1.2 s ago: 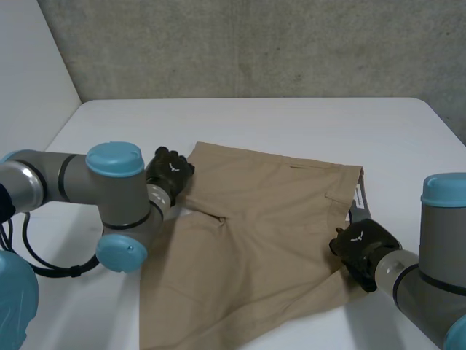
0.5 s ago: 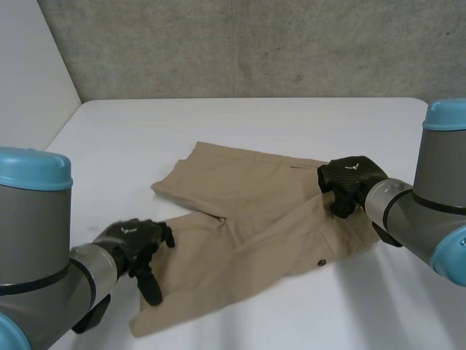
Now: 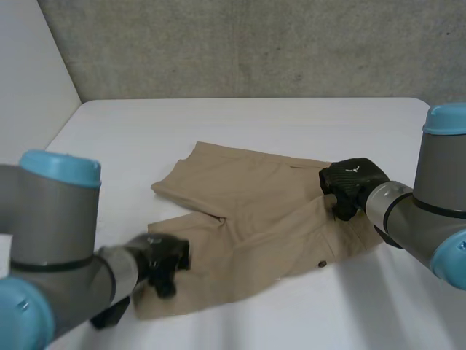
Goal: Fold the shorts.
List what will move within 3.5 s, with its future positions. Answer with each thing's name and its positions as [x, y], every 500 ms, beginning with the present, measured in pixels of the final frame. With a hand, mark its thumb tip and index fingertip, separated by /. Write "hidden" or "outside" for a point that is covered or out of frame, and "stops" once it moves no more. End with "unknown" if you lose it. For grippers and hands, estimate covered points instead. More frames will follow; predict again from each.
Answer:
tan shorts: [255, 226] [264, 183] [268, 184] [271, 185] [274, 185] [266, 185] [253, 195] [253, 198]
left robot hand: [167, 293]/[186, 266] [202, 128]/[206, 106] [203, 150]/[205, 106] [181, 202]/[182, 138] [177, 210]/[177, 146] [189, 197]/[192, 133] [232, 163]/[242, 97] [228, 212]/[231, 163]
right robot hand: [336, 212]/[325, 192] [341, 142]/[337, 124] [348, 166]/[343, 133] [369, 218]/[362, 183] [336, 195]/[327, 178] [258, 182]/[241, 153] [281, 181]/[269, 122] [281, 217]/[272, 168]

